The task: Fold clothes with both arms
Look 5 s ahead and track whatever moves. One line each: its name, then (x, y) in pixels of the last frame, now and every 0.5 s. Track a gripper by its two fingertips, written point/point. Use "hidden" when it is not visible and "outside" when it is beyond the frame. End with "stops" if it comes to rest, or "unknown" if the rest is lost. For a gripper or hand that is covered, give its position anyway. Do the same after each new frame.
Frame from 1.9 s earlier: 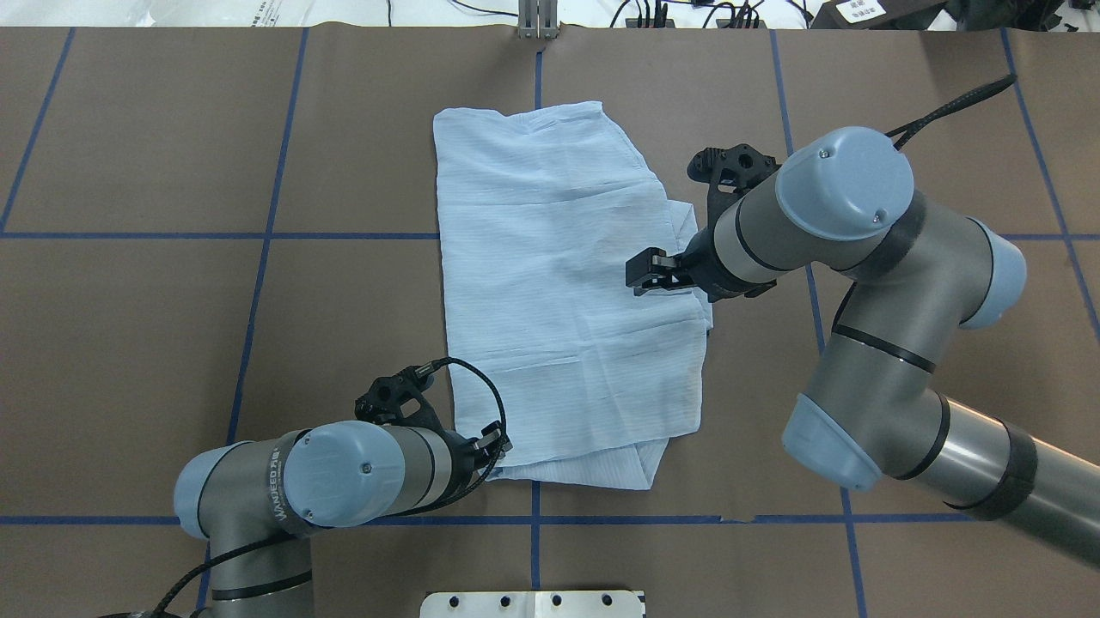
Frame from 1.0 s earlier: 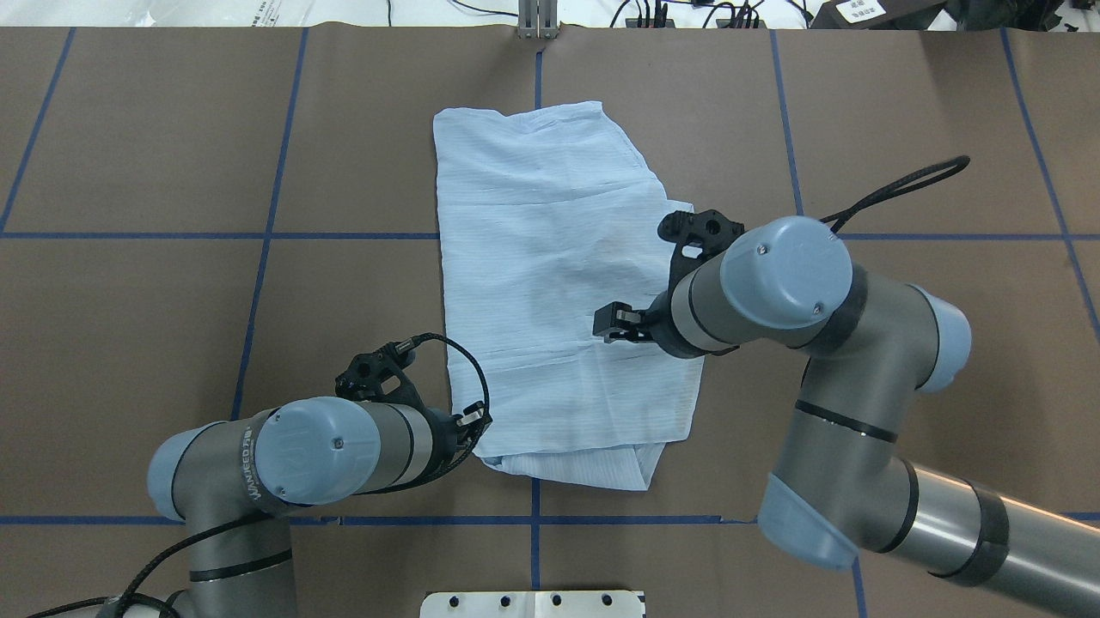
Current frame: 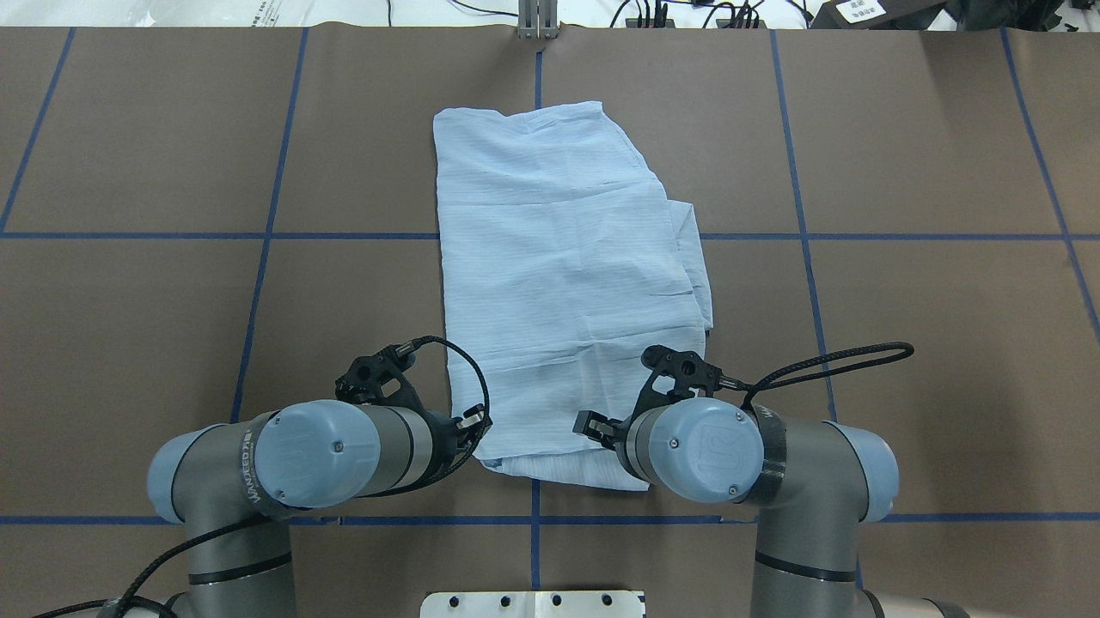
light blue shirt: (566, 300) (566, 300) (566, 300) (566, 300) (566, 300) (566, 300) (566, 300) (566, 300) (566, 300) (560, 307) (535, 366)
robot's left gripper: (470, 440)/(471, 439) (471, 440)/(471, 440) (469, 440)/(470, 440) (469, 440)/(469, 440) (468, 440)/(469, 439) (467, 440)/(468, 439) (467, 439)/(467, 438) (467, 437)/(467, 437) (469, 437)/(469, 437) (455, 456)/(455, 456) (422, 532)/(423, 532)
robot's right gripper: (595, 432)/(657, 456) (607, 436)/(670, 460) (606, 439)/(669, 463) (605, 440)/(666, 464) (605, 443)/(664, 465) (610, 445)/(658, 463) (612, 446)/(654, 462) (623, 448)/(631, 451) (619, 444)/(620, 444) (613, 441)/(613, 442) (605, 487)/(605, 487)

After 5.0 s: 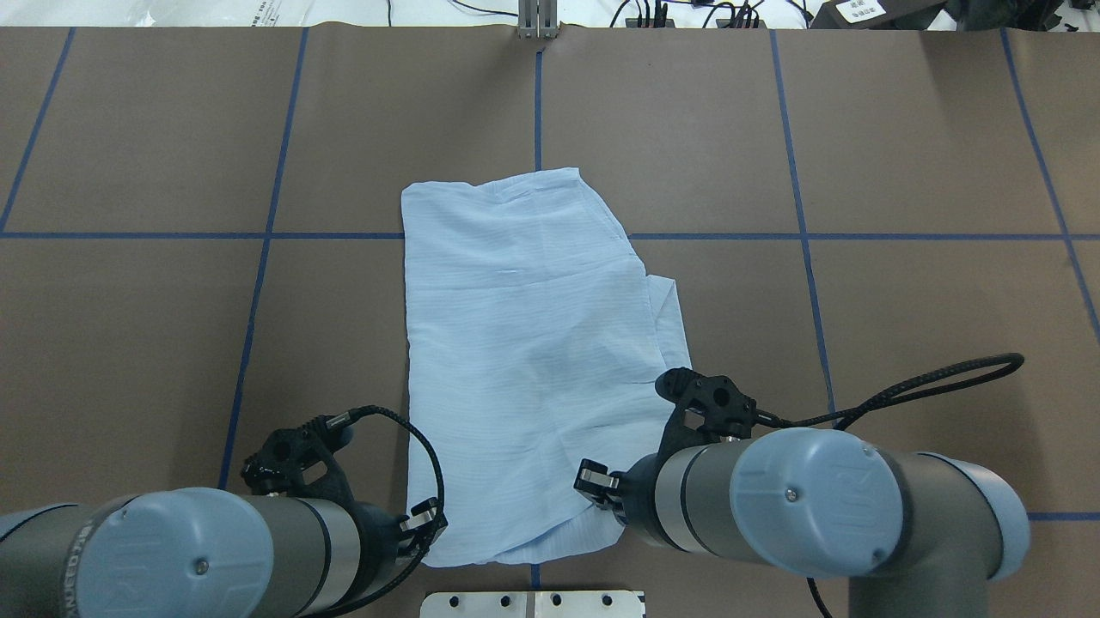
light blue shirt: (533, 373) (534, 417) (535, 384) (536, 343) (536, 330) (533, 321) stops
robot's left gripper: (422, 537)/(423, 537) (421, 561)/(421, 561) (420, 502)/(421, 501) (400, 370)/(401, 370) (412, 278)/(413, 277) (408, 241)/(409, 241) (422, 233)/(422, 233) (400, 224)/(423, 207) (361, 216)/(414, 177) (346, 211)/(401, 174) (320, 216)/(377, 182)
robot's right gripper: (604, 494)/(605, 495) (603, 548)/(604, 548) (607, 471)/(608, 471) (593, 347)/(594, 347) (566, 245)/(566, 245) (552, 213)/(553, 214) (553, 211)/(554, 211) (542, 201)/(563, 207) (521, 189)/(585, 207) (501, 261)/(564, 267) (483, 266)/(544, 262)

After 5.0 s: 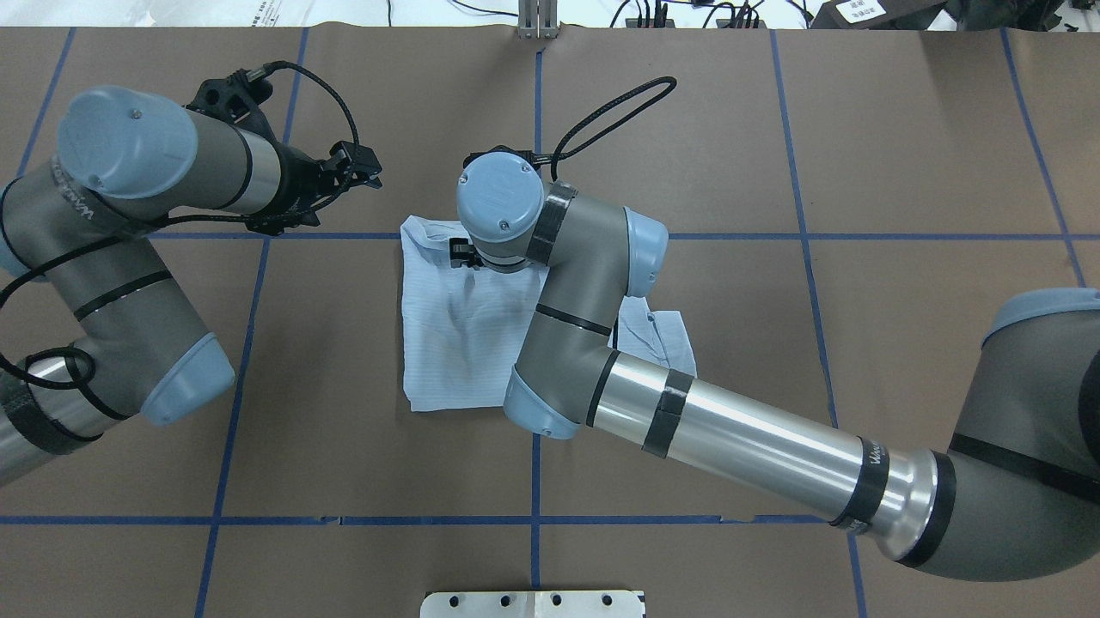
robot's left gripper: (319, 216)/(376, 182) (310, 211)/(366, 177) (307, 210)/(364, 175) (254, 221)/(316, 191) (78, 222)/(151, 211) outside outside outside outside outside outside
robot's right gripper: (481, 265)/(542, 261) (476, 224)/(535, 219) (478, 156)/(538, 154) (560, 129)/(626, 122) (762, 115)/(831, 99) (992, 133)/(1064, 107) outside outside outside outside outside

